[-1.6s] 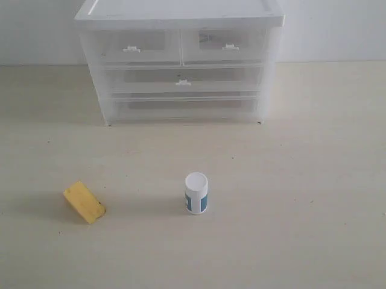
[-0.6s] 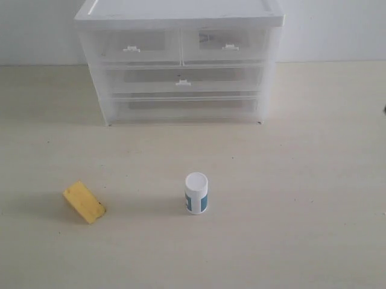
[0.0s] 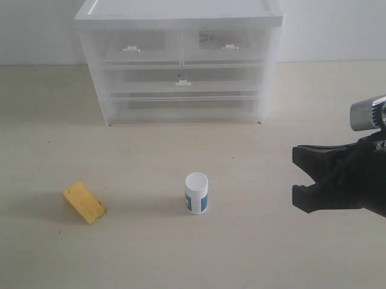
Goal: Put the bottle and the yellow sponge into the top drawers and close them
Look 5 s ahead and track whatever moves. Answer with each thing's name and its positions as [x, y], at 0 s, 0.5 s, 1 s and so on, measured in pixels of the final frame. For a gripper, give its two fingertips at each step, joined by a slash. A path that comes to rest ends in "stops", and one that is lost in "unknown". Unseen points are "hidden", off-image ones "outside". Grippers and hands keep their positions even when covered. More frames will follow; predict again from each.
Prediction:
yellow sponge: [84, 202] [84, 202] [84, 202] [84, 202] [84, 202] [84, 202] [84, 202] [84, 202] [77, 204] [91, 131] [109, 65]
small clear plastic drawer: [135, 47] [135, 47] [135, 47] [135, 47] [129, 66] [122, 84] [121, 88] stops
robot's left gripper: outside [110, 50]/[115, 32] [125, 39]/[124, 19] [131, 32]/[131, 29] [124, 93]/[125, 91] [122, 123]/[131, 110] [132, 185]/[135, 186] outside outside stops
robot's right gripper: [299, 152]/[299, 152] [299, 152]/[299, 152] [299, 151]/[299, 151] [299, 151]/[299, 151] [298, 151]/[298, 151] [298, 151]/[298, 151] [246, 187]/[246, 187] [82, 247]/[124, 206] [54, 227]/[90, 187] [47, 174]/[72, 145] [109, 85]/[129, 72]

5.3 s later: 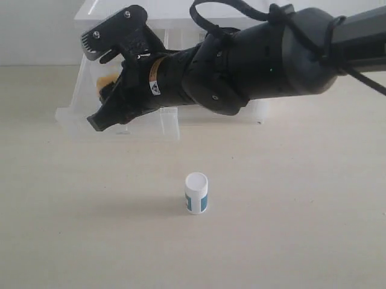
yellow sponge: [112, 90] [106, 119] hidden hidden hidden [112, 104] hidden [116, 58] [121, 48] stops
small clear plastic drawer: [121, 88] [121, 88] [121, 88] [121, 87] [124, 83] [126, 78] [128, 75] [129, 60] [133, 48] stops
robot's right gripper: [105, 101]/[129, 83] [103, 145]/[107, 141] [113, 114]/[116, 110] [84, 119]/[87, 114] [121, 115]/[123, 112] [127, 107]/[129, 104] [105, 109]/[107, 105] [129, 63]/[132, 60] [139, 41]/[141, 39] [232, 13]/[233, 13] [254, 54]/[258, 68]

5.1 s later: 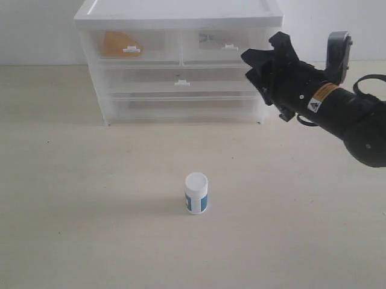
white bottle with teal label: [196, 193] [196, 193] [196, 193] [196, 193] [196, 193] [196, 193] [209, 176] [229, 151] hidden hidden [257, 75]
small clear plastic drawer: [225, 46] [225, 46] [232, 53] [232, 63] [232, 74] stops
robot's right gripper: [244, 55]/[248, 74] [228, 42]/[229, 59] [231, 63]/[231, 64] [211, 114]/[217, 120] [188, 189]/[211, 174] [196, 225]/[212, 184] [189, 211]/[196, 190] [259, 83]/[278, 49] [227, 56]/[224, 25] [237, 75]/[231, 2] [237, 59]/[239, 55]

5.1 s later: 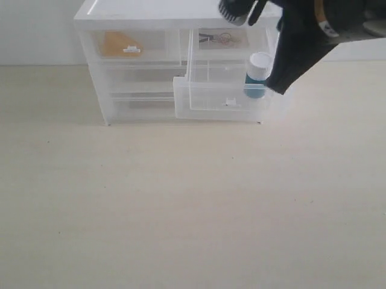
white bottle with teal label: [257, 75] [257, 75] [248, 85] hidden hidden hidden hidden hidden hidden hidden [229, 41]
small clear plastic drawer: [232, 76] [232, 76] [232, 76] [231, 71] [231, 67] [230, 63] [230, 59] [229, 56] [227, 52] [225, 46] [225, 46]
robot's right gripper: [274, 33]/[276, 29] [287, 44]/[287, 44] [252, 63]/[252, 63] [224, 54]/[224, 54] [219, 113]/[219, 113] [235, 67]/[235, 67] [204, 27]/[204, 27] [222, 79]/[222, 79] [229, 45]/[229, 45] [226, 38]/[226, 38] [271, 35]/[271, 35]

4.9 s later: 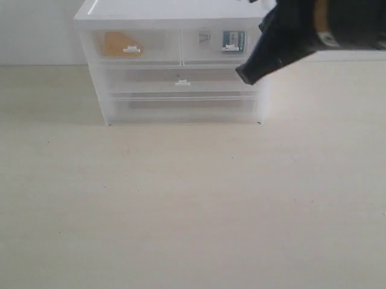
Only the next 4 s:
robot's right gripper: [264, 25]/[264, 25] [325, 125]/[325, 125] [345, 195]/[345, 195] outside outside stops

